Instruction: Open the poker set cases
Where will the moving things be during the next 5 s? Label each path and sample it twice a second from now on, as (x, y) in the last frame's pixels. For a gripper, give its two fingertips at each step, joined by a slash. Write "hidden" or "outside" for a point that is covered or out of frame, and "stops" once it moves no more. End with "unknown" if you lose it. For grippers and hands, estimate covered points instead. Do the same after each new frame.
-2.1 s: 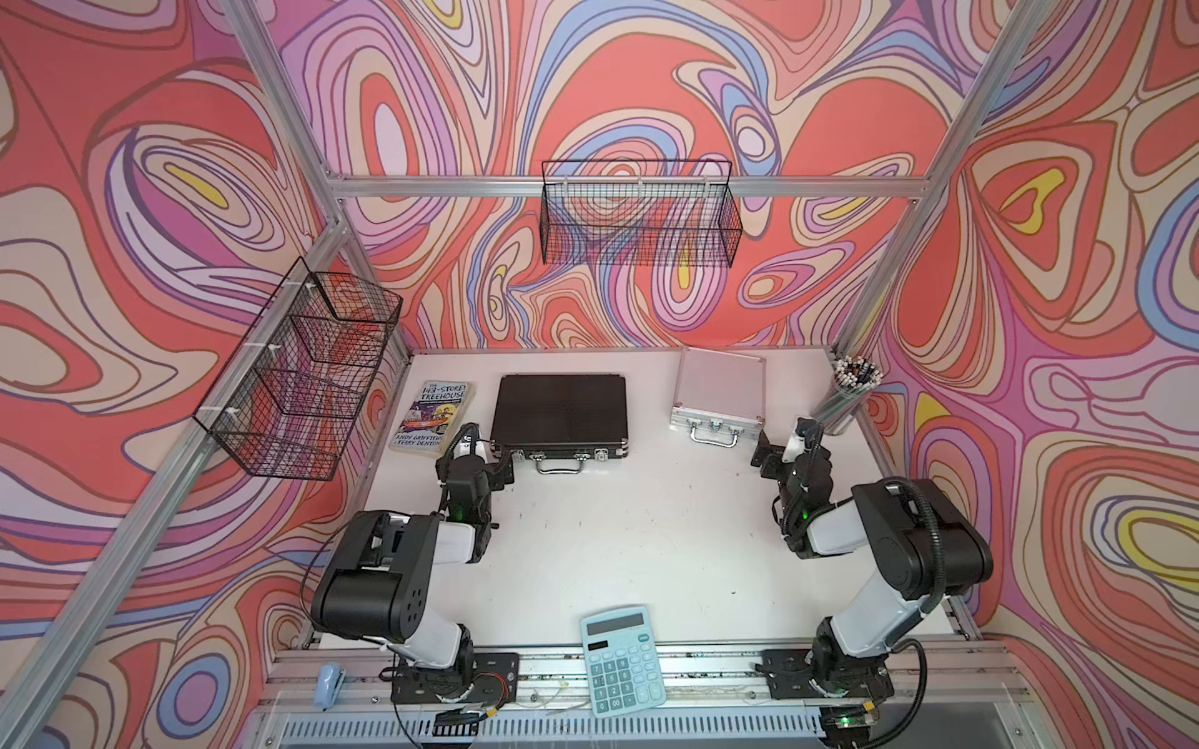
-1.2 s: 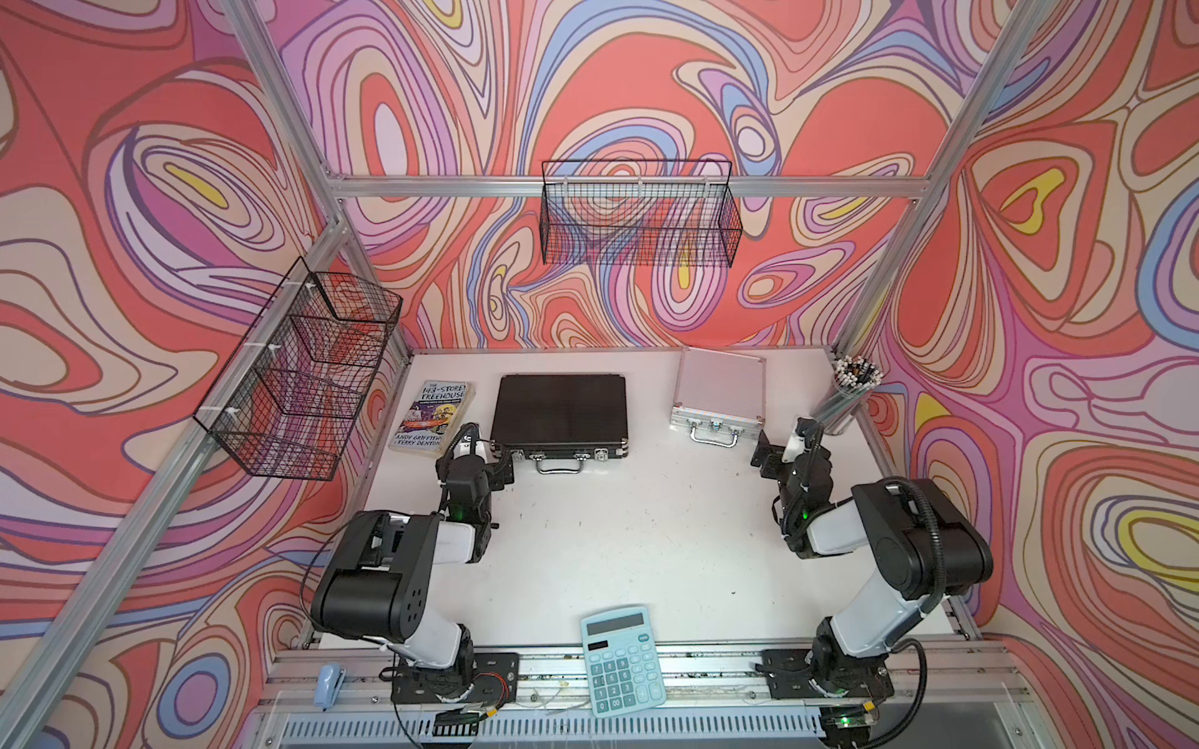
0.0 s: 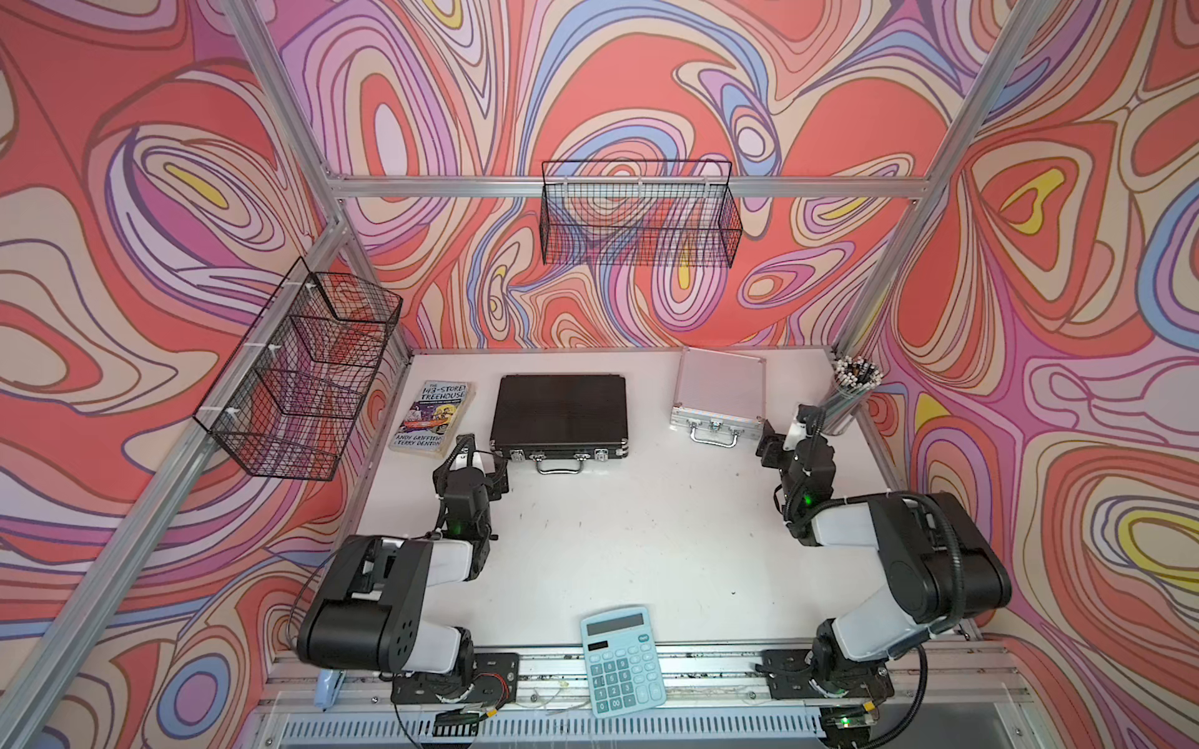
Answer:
robot's left gripper: (451, 462)/(493, 456) (439, 396)/(483, 381) (463, 419)/(499, 404) (492, 433)/(521, 419) (497, 432)/(525, 419) (508, 442)/(535, 430) (506, 443)/(537, 431) (496, 437)/(532, 430) (507, 453)/(544, 454) (507, 451)/(543, 451) (536, 456)/(568, 459)
robot's right gripper: (766, 424)/(801, 429) (725, 383)/(756, 386) (637, 410)/(662, 411) (615, 420)/(637, 424) (606, 425)/(627, 429) (615, 427)/(637, 428) (632, 422)/(659, 421) (623, 437)/(646, 434) (587, 477)/(612, 475) (576, 463)/(598, 464) (583, 464)/(592, 465)

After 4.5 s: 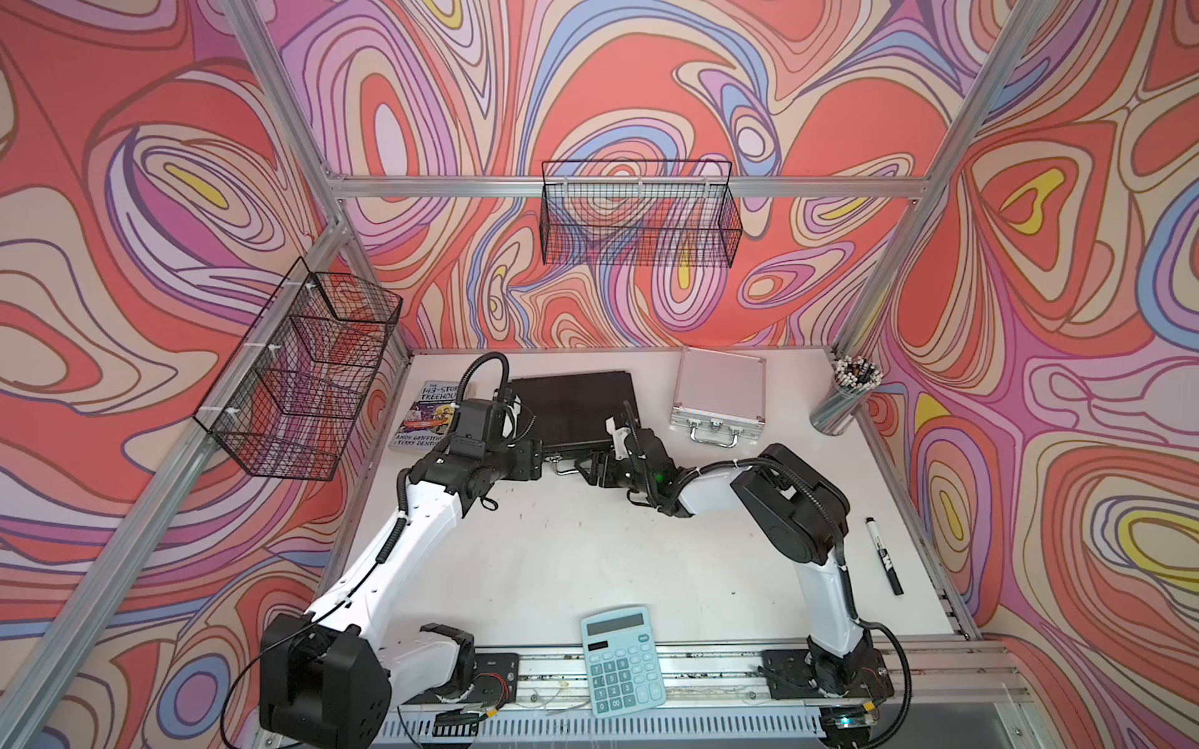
robot's left gripper: (507, 450)/(544, 451) (536, 456)/(568, 459) (569, 455)/(594, 463) (573, 447)/(590, 459) (562, 460)/(576, 474) (563, 461)/(576, 477) (566, 464)/(575, 478) (575, 472)/(577, 475) (585, 473)/(586, 474) (593, 464)/(594, 465) (596, 466)/(597, 467)
robot's right gripper: (576, 463)/(598, 464) (583, 464)/(592, 465) (590, 462)/(592, 463) (588, 464)/(590, 464) (587, 464)/(589, 465) (588, 463)/(590, 464) (588, 460)/(591, 461) (595, 458)/(597, 459) (618, 431)/(628, 437) (644, 422)/(658, 429) (644, 420)/(658, 435)

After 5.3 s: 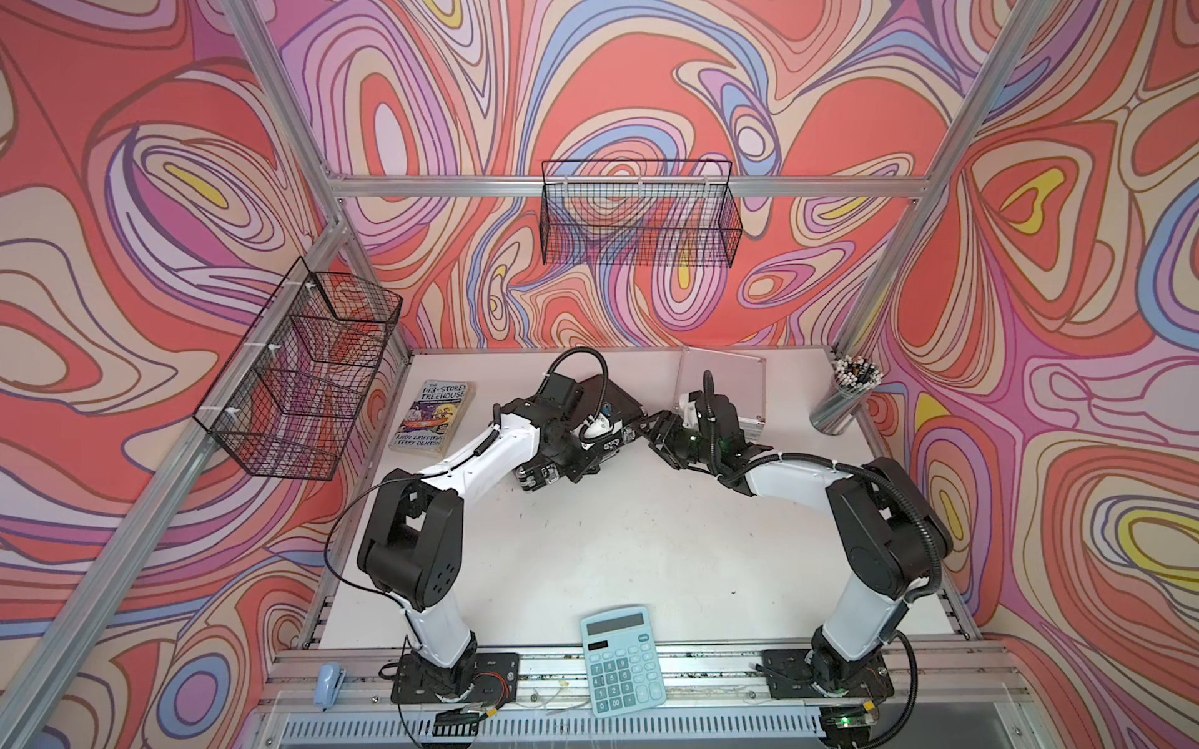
robot's right gripper: (634, 425)/(649, 442) (620, 431)/(634, 449) (623, 426)/(630, 437) (625, 427)/(631, 436) (629, 428)/(635, 436) (630, 413)/(635, 421) (632, 407)/(638, 415) (657, 404)/(672, 417) (629, 444)/(644, 458) (612, 449)/(621, 458) (614, 447)/(615, 449)

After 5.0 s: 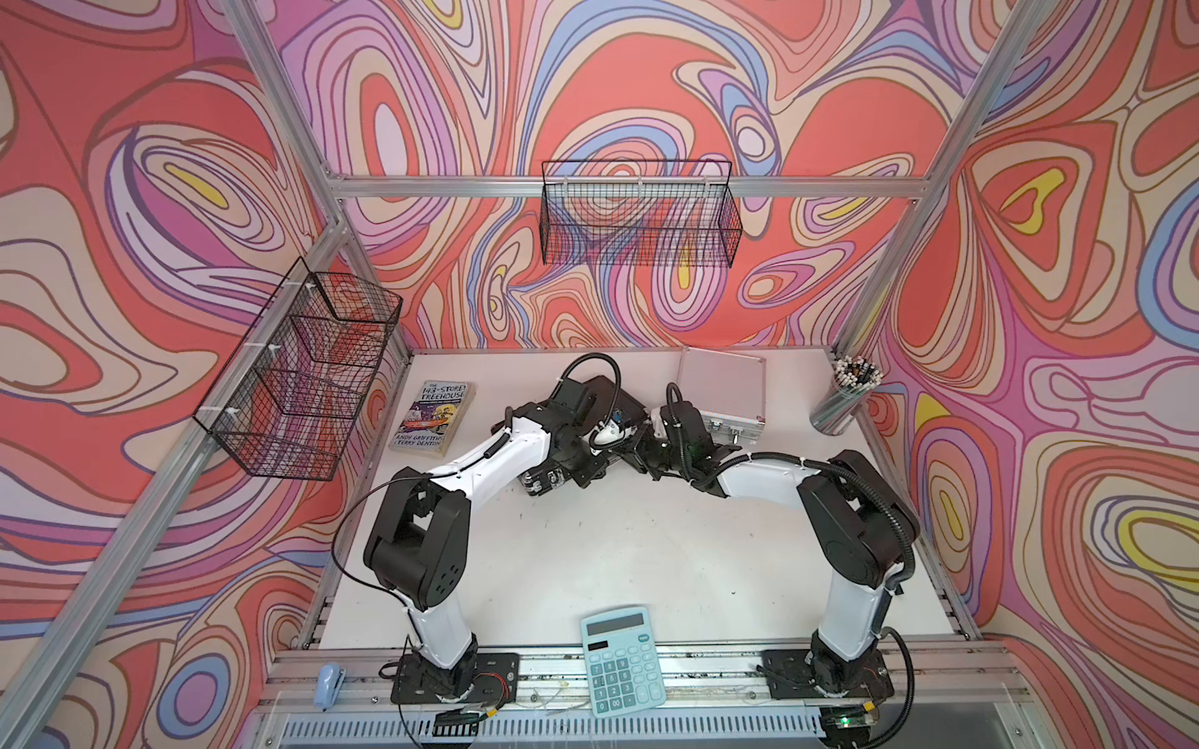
robot's left gripper: (602, 470)/(606, 473) (575, 426)/(603, 452) (543, 443)/(570, 482) (546, 448)/(562, 485) (551, 450)/(561, 475) (554, 440)/(569, 467) (555, 447)/(571, 486) (556, 447)/(566, 479) (555, 452)/(566, 474) (558, 443)/(572, 463) (559, 444)/(581, 477)

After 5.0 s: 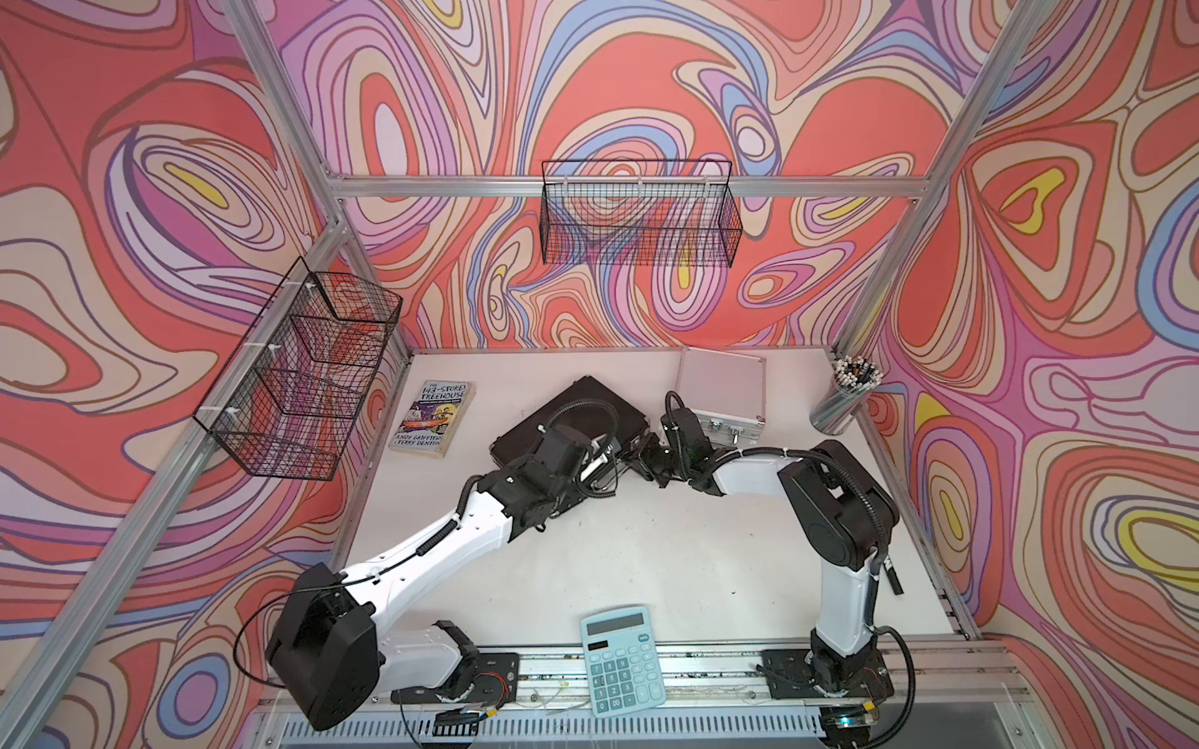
robot's left gripper: (559, 444)/(582, 477) (578, 474)/(588, 516) (567, 454)/(579, 493) (545, 443)/(568, 478) (557, 450)/(578, 491) (550, 443)/(568, 478) (557, 446)/(571, 471) (557, 443)/(569, 463) (557, 440)/(569, 461) stops
robot's right gripper: (624, 457)/(625, 459) (623, 453)/(625, 454) (624, 445)/(625, 447) (620, 432)/(621, 434) (617, 423)/(619, 425) (618, 424)/(619, 425) (618, 422)/(619, 424) (617, 418)/(618, 420) (616, 415)/(617, 417) (614, 411)/(615, 413) (611, 407)/(612, 409)

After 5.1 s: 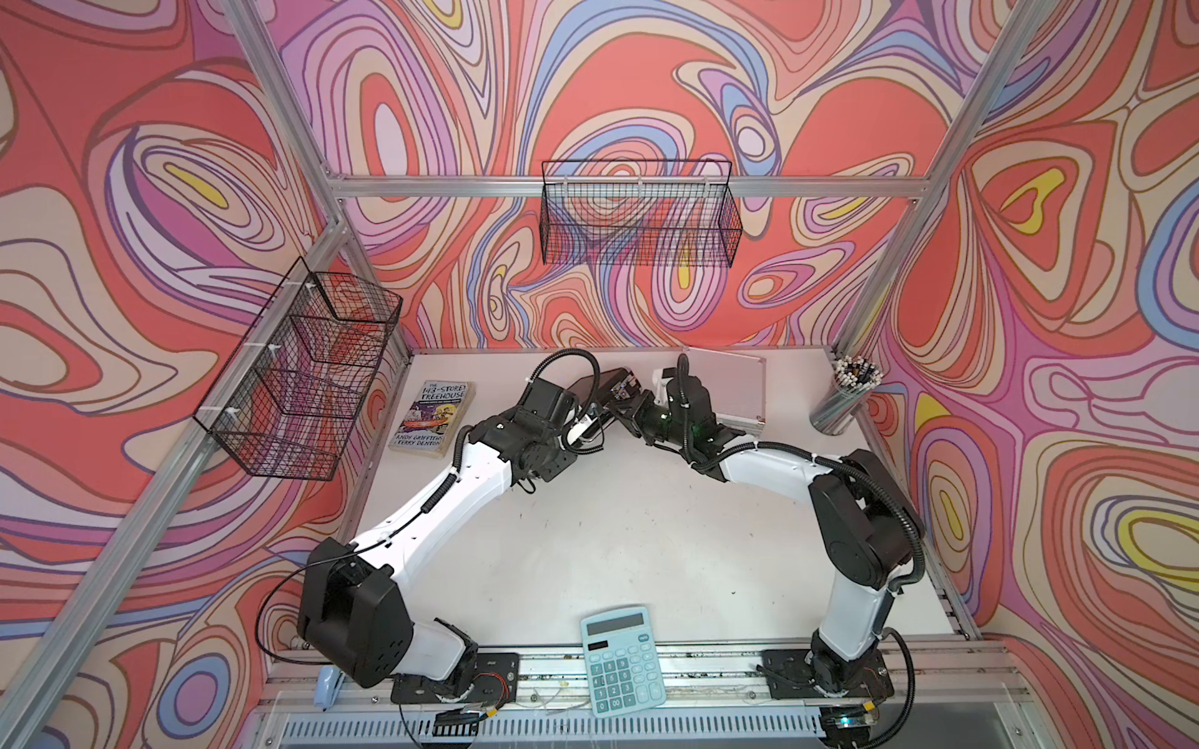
black poker case: (553, 423) (558, 449) (558, 447) (558, 442) stops
robot's left gripper: (552, 435)/(567, 454) (573, 424)/(587, 441) (582, 472)/(599, 506) (572, 470)/(589, 507) (552, 458)/(572, 492) (550, 455)/(570, 489) (550, 458)/(564, 482) (561, 450)/(572, 467) (560, 453)/(578, 486) (558, 451)/(571, 477) (561, 450)/(575, 472)
robot's right gripper: (610, 406)/(611, 408) (618, 455)/(620, 456) (618, 454)/(620, 456) (614, 439)/(616, 440) (614, 438)/(616, 440) (610, 425)/(611, 426) stops

